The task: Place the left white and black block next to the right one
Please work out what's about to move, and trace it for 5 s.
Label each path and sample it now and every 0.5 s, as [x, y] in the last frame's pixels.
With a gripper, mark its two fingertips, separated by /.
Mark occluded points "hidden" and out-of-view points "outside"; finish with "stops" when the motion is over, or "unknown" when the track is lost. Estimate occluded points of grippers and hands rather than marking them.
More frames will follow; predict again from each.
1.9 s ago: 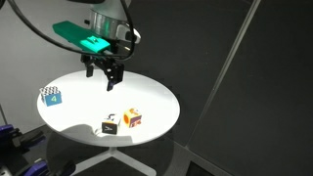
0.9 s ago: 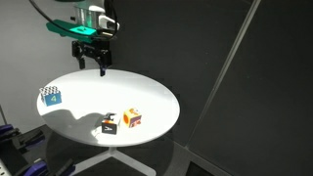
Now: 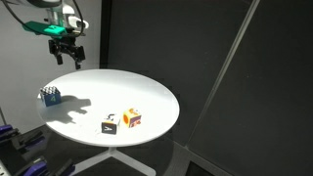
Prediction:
gripper: [77, 69]/[61, 65] [60, 76]/[47, 71] [52, 80]/[37, 75] [52, 80]/[37, 75] [51, 79]/[36, 75] [48, 77]/[33, 73] [48, 81]/[35, 76] [51, 87]/[39, 82] [51, 91]/[39, 87] [52, 94]/[40, 90] [53, 95]/[41, 91]

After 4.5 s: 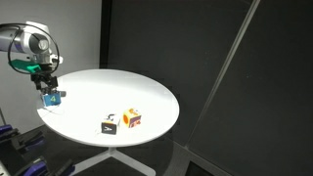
gripper: [52, 94]/[40, 90] [53, 95]/[41, 91] [53, 95]/[41, 92] [52, 95]/[44, 93] [48, 91]/[48, 91] [48, 84]/[47, 84] [48, 80]/[47, 80] [47, 80]/[46, 80] [47, 80]/[46, 80] [47, 81]/[45, 80] [49, 81]/[43, 77]

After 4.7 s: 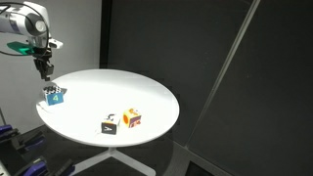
gripper: [48, 81]/[44, 79] [50, 81]/[42, 76] [49, 85]/[41, 80] [50, 89]/[42, 84] [52, 89]/[44, 84] [54, 91]/[45, 86] [55, 93]/[46, 89] [55, 94]/[47, 89] [55, 94]/[47, 89] [55, 95]/[47, 91] [54, 94]/[50, 91]

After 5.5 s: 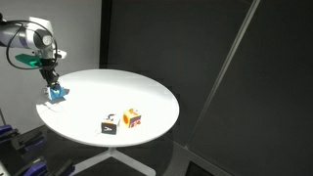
patterned soft block with blue 4 face: [55, 90] [52, 85] [53, 84] [61, 83] [73, 85] [81, 91] [84, 92] [85, 93] [87, 93] [92, 97] [97, 101]
gripper: [53, 88]/[51, 87] [50, 82]/[48, 81] [51, 81]/[49, 81] [61, 80]/[59, 80] [73, 82]/[71, 82] [81, 87]/[79, 87] [85, 90]/[83, 89] [85, 90]/[83, 89] [87, 90]/[85, 90] [92, 93]/[90, 93] [97, 98]/[95, 98]

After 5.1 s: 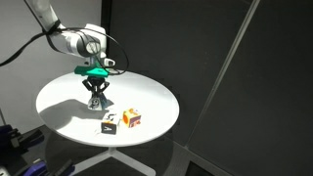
patterned soft block with blue 4 face: [98, 102] [100, 103] [100, 104] [100, 104] [100, 104] [101, 104] [102, 106] [104, 109] [106, 111] stops
gripper: [97, 98]/[96, 98] [101, 100]/[99, 100] [102, 100]/[100, 100] [102, 100]/[100, 100] [103, 100]/[101, 100] [103, 100]/[101, 100] [105, 99]/[99, 100] [109, 97]/[94, 99] [109, 96]/[92, 97] [100, 96]/[84, 93] [86, 95]/[71, 90]

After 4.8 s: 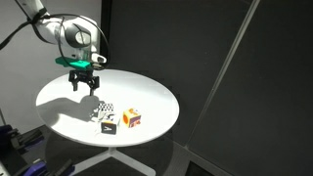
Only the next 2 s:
gripper: [91, 96]/[76, 91] [79, 92]/[63, 87] [72, 84]/[56, 78] [68, 77]/[52, 71] [68, 76]/[52, 70]

